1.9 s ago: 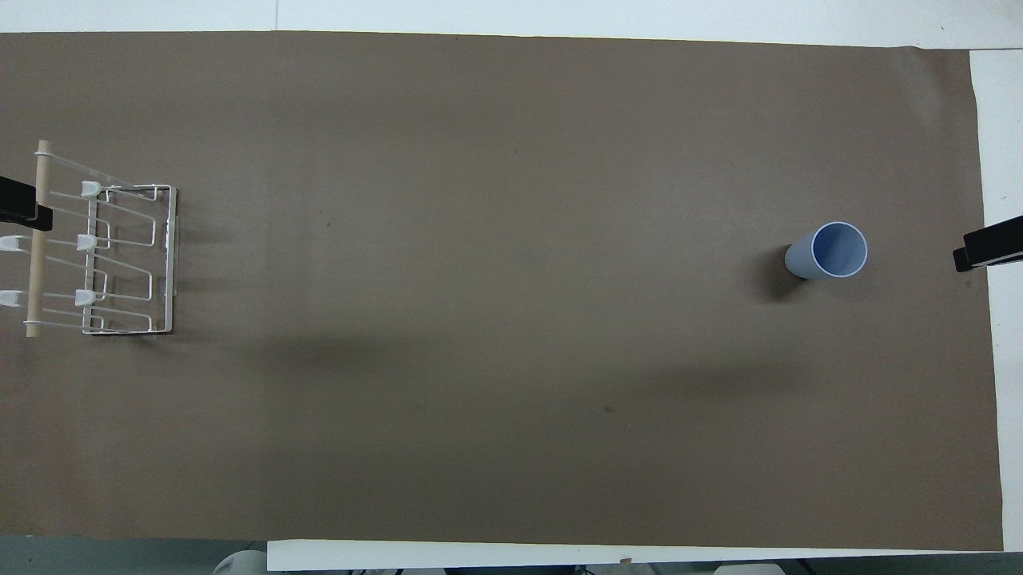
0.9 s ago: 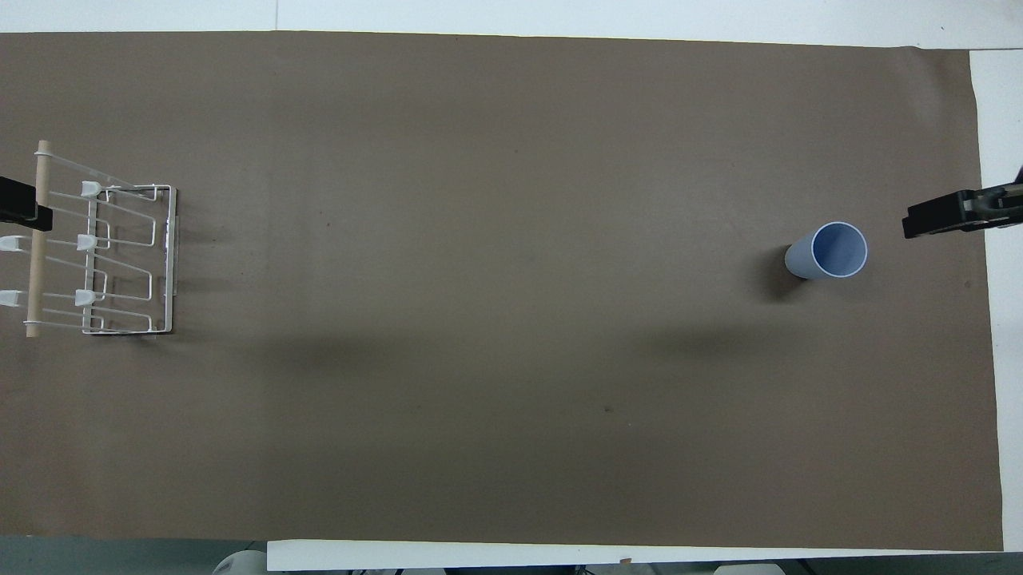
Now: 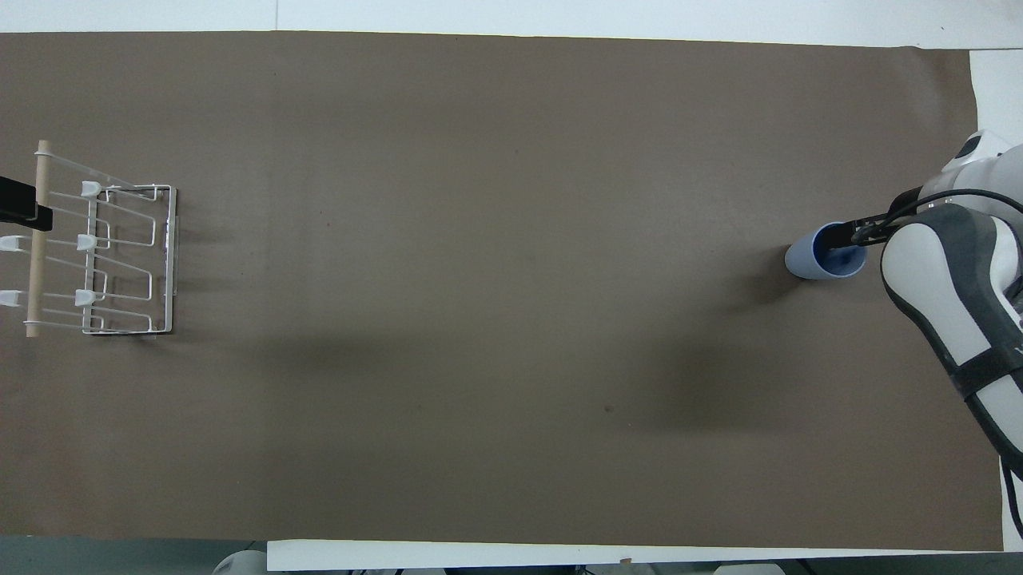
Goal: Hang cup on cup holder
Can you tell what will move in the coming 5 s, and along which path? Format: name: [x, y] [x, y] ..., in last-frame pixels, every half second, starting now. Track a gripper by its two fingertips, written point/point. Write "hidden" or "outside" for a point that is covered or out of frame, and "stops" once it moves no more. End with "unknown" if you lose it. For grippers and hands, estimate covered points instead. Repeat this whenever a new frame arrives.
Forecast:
blue plastic cup: [826, 251] [826, 251] [826, 237] [692, 223] [538, 221] [446, 235] [414, 248] [405, 255] [404, 256] [407, 255] [412, 251]
robot's left gripper: [36, 219]/outside [36, 219]/outside [39, 219]/outside [52, 220]/outside [93, 228]/[14, 263] [177, 190]/[139, 264] [266, 178]/[259, 262] [329, 192]/[332, 276] [375, 210]/[379, 291] [383, 222]/[387, 299] [392, 226]/[396, 288]
robot's right gripper: [875, 232]/[820, 241] [843, 246]/[821, 249] [843, 234]/[840, 235] [751, 208]/[749, 209] [561, 230]/[558, 229] [472, 252]/[470, 250] [447, 266]/[444, 264] [440, 273]/[438, 271] [439, 274]/[437, 272] [439, 274]/[437, 272] [446, 268]/[443, 266]

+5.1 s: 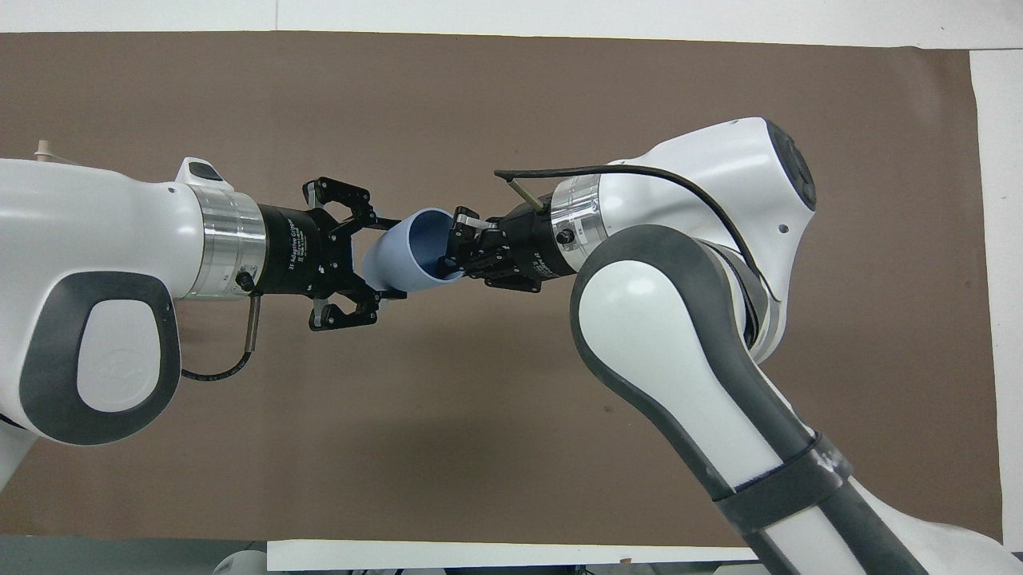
blue plastic cup: [412, 251] [411, 248] [362, 241] [227, 243] [65, 203] hidden hidden hidden hidden hidden hidden
robot's left gripper: [392, 225]/[396, 287] [390, 224]/[397, 285] [336, 220]/[347, 277] [172, 212]/[179, 270] [57, 166]/[51, 225] [17, 135]/outside [34, 131]/[8, 183] [33, 129]/[6, 180] [57, 140]/[30, 187] [70, 149]/[38, 210] [65, 133]/[29, 199]
robot's right gripper: [446, 268]/[443, 266] [453, 276]/[429, 260] [612, 218]/[558, 176] [804, 200]/[738, 175] outside/[963, 217] outside/[988, 240] outside/[987, 245] stops

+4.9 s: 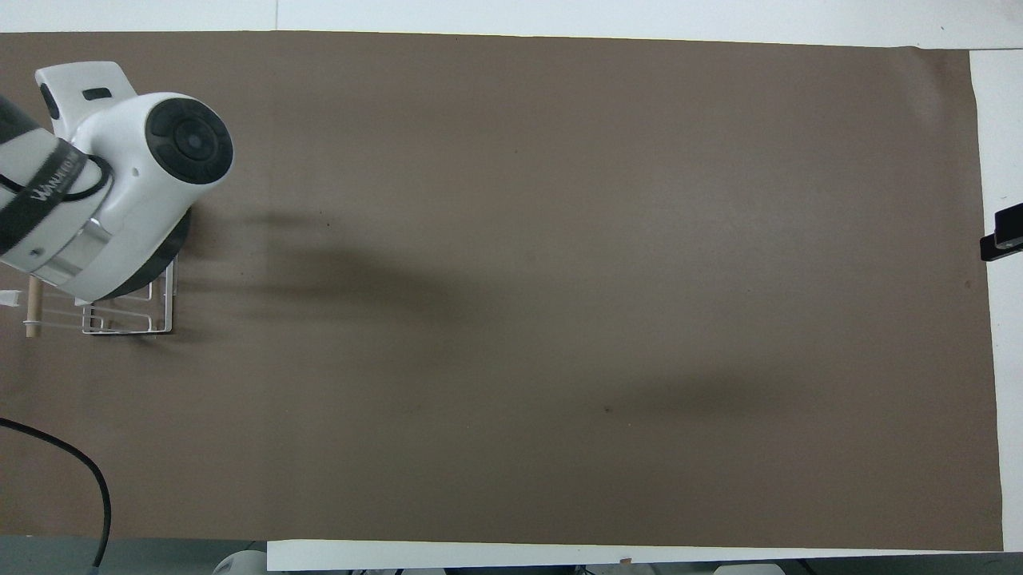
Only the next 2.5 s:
robot's left gripper: [69, 139]/[35, 204] [65, 128]/[14, 196] [91, 184]/[17, 236] [103, 216]/[13, 228] [62, 202]/outside [56, 180]/outside

